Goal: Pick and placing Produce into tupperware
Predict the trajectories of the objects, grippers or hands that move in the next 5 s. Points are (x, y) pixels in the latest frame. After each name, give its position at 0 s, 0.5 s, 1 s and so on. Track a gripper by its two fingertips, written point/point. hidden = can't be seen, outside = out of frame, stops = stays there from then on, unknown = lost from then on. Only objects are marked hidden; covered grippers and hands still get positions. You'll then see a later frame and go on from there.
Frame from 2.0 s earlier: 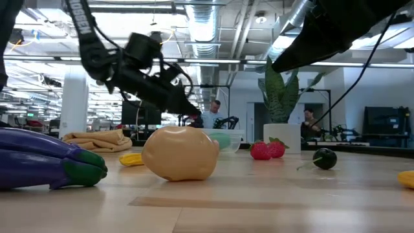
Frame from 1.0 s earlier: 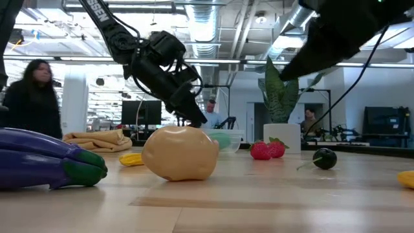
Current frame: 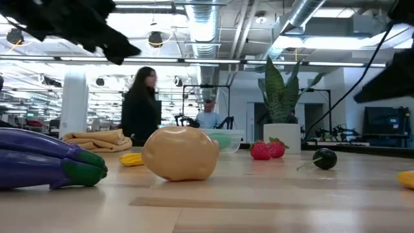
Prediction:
robot's left gripper: (140, 52)/(126, 40) (106, 18)/outside (96, 9)/outside (93, 7)/outside (93, 7)/outside (92, 10)/outside (92, 12)/outside (92, 12)/outside (91, 14)/outside (91, 16)/outside (91, 17)/outside
robot's right gripper: (364, 93)/(355, 101) (365, 114)/(352, 120) (351, 120)/(337, 126) (345, 134)/(332, 138) (346, 140)/(332, 145) (334, 170)/(323, 169) (329, 169)/(319, 167) (325, 168)/(319, 167) (319, 167)/(314, 166) (317, 166)/(312, 165) (316, 164)/(311, 164)

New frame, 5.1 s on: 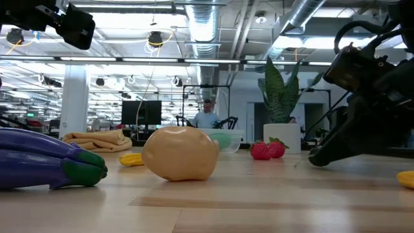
black toy cherry: (320, 156) (313, 148) (289, 106) hidden hidden hidden hidden hidden (195, 116) hidden hidden
robot's right gripper: (313, 161)/(309, 161) (306, 152)/(303, 153) (282, 107)/(280, 111) (251, 79)/(253, 84) (224, 65)/(229, 69) (210, 70)/(216, 74) (184, 100)/(191, 101) (192, 112)/(199, 114) (191, 114)/(198, 116) (188, 114)/(200, 117) (186, 114)/(200, 117)

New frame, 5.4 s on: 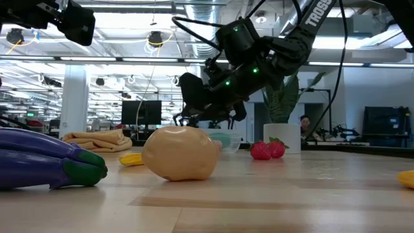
robot's left gripper: (92, 14)/outside (90, 19)/outside (91, 25)/(59, 8) (91, 25)/(59, 8) (94, 26)/(64, 8) (98, 39)/(69, 23) (103, 46)/(75, 31) stops
robot's right gripper: (182, 114)/(195, 117) (189, 99)/(201, 102) (242, 82)/(250, 90) (330, 45)/(330, 75) outside outside outside outside outside outside outside

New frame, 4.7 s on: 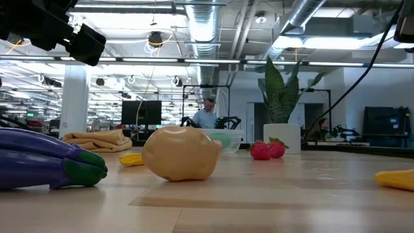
yellow toy corn: (402, 180) (399, 179) (356, 162) (324, 145) (312, 125) (273, 92) (238, 76) (228, 78) hidden hidden (206, 113)
robot's right gripper: outside outside/(413, 188) (350, 167)/(350, 165) (315, 148)/(315, 147) (306, 135)/(307, 133) (267, 91)/(268, 90) (233, 77)/(234, 75) (225, 82)/(226, 80) (218, 88)/(219, 87) (207, 98)/(209, 97) (205, 109)/(206, 108)

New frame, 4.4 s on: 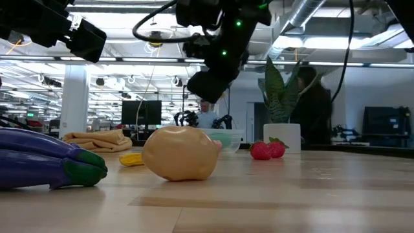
robot's left gripper: (102, 42)/(72, 26) (102, 43)/(72, 26) (103, 43)/(73, 26) (103, 43)/(73, 26) (106, 46)/(80, 30) (106, 47)/(80, 31) (110, 47)/(86, 32) (121, 51)/(98, 35) (129, 103)/(106, 89) (145, 131)/(129, 115) (157, 142)/(148, 141)
robot's right gripper: (211, 97)/(212, 95) (204, 108)/(205, 107) (205, 114)/(206, 113) (199, 114)/(203, 112) (205, 110)/(210, 107) (221, 61)/(224, 60) outside outside (381, 18)/(374, 23) (375, 25)/(369, 28) (380, 24)/(373, 27)

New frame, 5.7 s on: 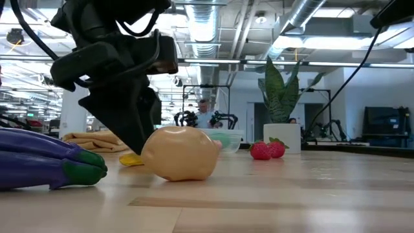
yellow toy corn: (145, 159) (141, 158) (141, 155) (141, 153) (145, 136) (162, 106) (179, 99) (187, 107) (195, 115) hidden hidden
robot's left gripper: (154, 153)/(143, 154) (149, 168)/(138, 174) (147, 170)/(140, 174) (146, 170)/(142, 173) (147, 140)/(146, 140) (164, 101)/(163, 101) (188, 96)/(188, 97) (200, 96)/(200, 96) (200, 112)/(200, 112) (198, 122)/(198, 122) (198, 121)/(199, 122)

